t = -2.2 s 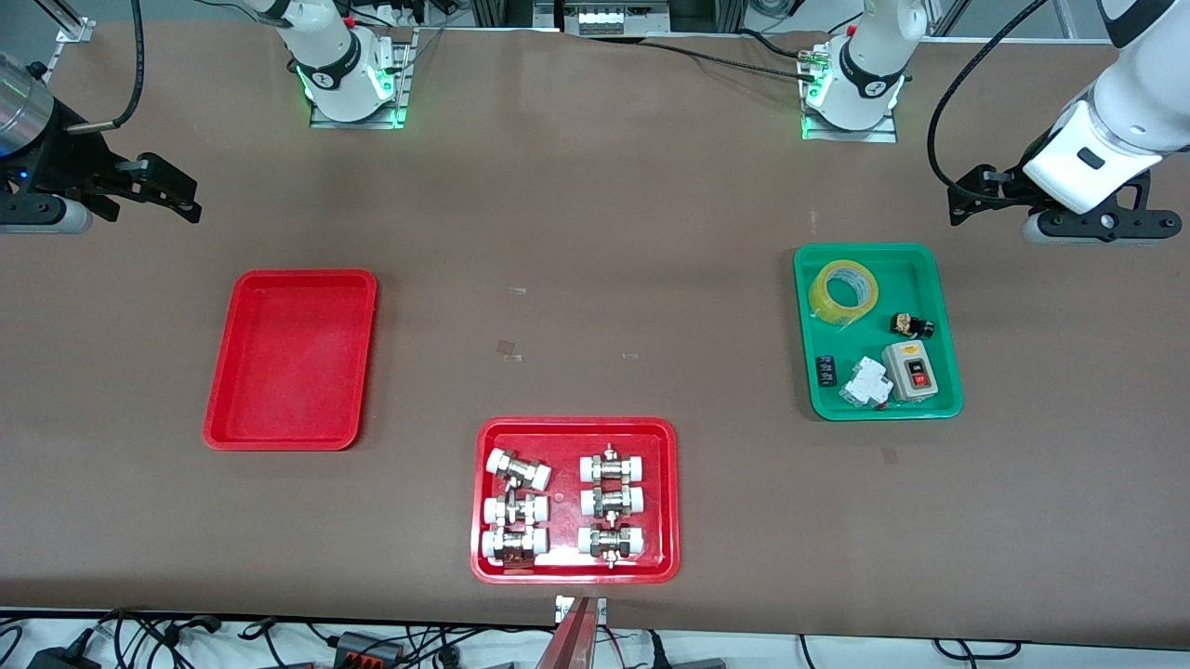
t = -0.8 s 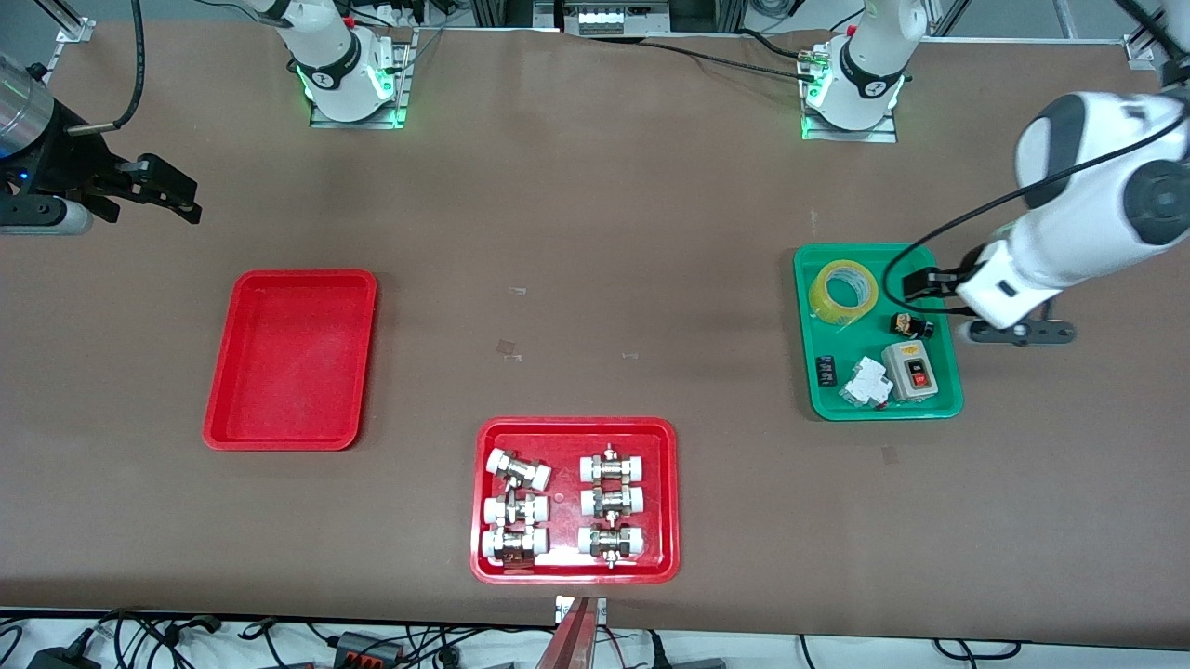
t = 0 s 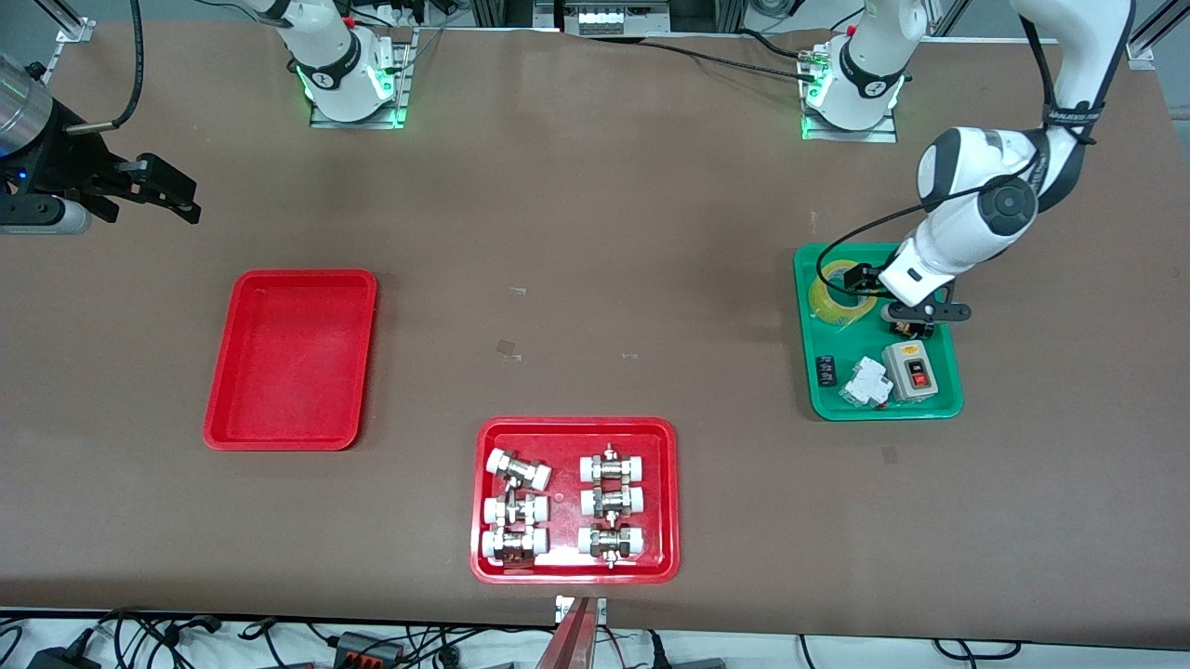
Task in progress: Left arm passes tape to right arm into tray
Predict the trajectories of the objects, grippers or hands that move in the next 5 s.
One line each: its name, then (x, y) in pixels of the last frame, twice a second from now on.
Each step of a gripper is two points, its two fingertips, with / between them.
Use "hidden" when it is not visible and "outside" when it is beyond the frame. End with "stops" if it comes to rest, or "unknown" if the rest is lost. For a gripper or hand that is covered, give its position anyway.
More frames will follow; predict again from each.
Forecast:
yellow tape roll: (844, 292) (841, 292) (839, 292) (790, 299) (733, 307) (674, 315) (604, 323) (533, 331) (496, 334) stops
robot's left gripper: (852, 292)/(900, 293) (841, 289)/(887, 290) (849, 292)/(872, 293) (877, 284)/(888, 285) (859, 251)/(873, 253) (685, 317)/(697, 314) (583, 294)/(593, 289) (539, 312)/(549, 306) (501, 317)/(508, 310) stops
robot's right gripper: (118, 215)/(193, 216) (118, 215)/(193, 216) (118, 215)/(193, 216) (118, 215)/(193, 216) (121, 219)/(196, 220) (130, 228)/(203, 230) (152, 221)/(222, 221) (208, 221)/(269, 215) (328, 269)/(366, 256) (391, 324)/(425, 308) (446, 341)/(484, 325)

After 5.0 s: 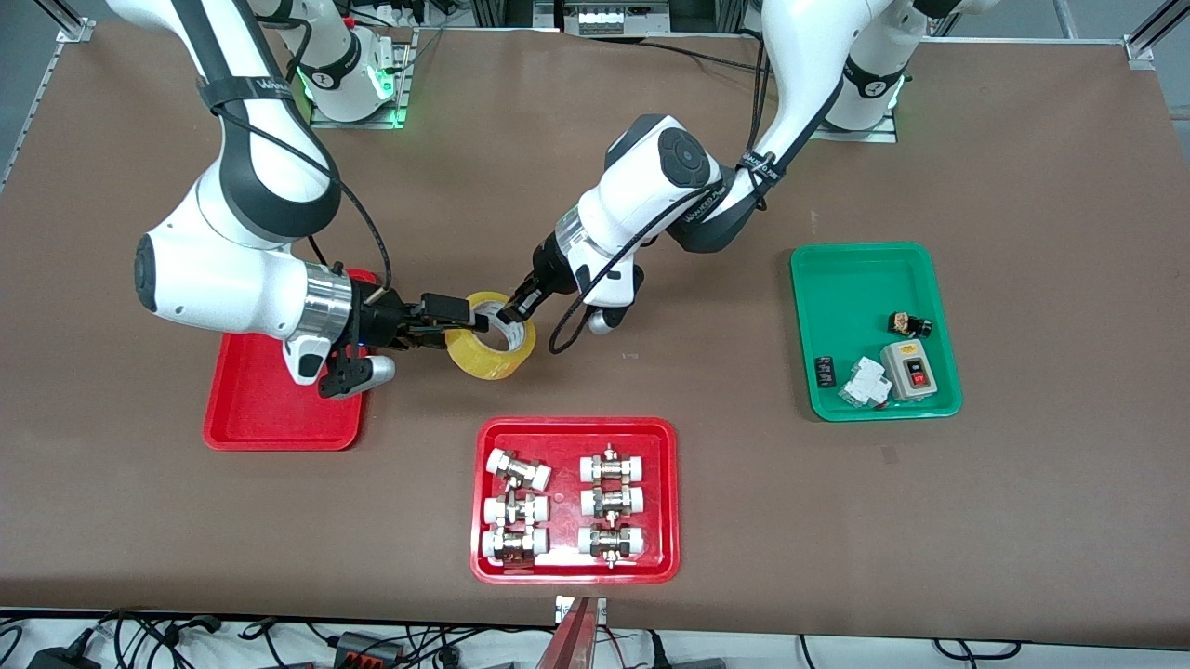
yellow tape roll: (491, 336) (484, 343) (477, 350) (421, 350) (334, 345) (317, 340) (305, 341) stops
robot's left gripper: (501, 319)/(508, 310) (502, 321)/(508, 312) (525, 364)/(542, 338) (688, 360)/(734, 332) (888, 277)/(957, 269) (937, 263)/(1009, 263) (954, 242)/(1029, 239) stops
robot's right gripper: (447, 341)/(485, 325) (460, 345)/(484, 334) (460, 347)/(483, 337) (396, 353)/(415, 343) (305, 346)/(319, 333) (291, 339)/(299, 325) (274, 353)/(294, 327) (238, 370)/(269, 337) (196, 342)/(250, 318) (184, 279)/(249, 268) (142, 242)/(215, 241)

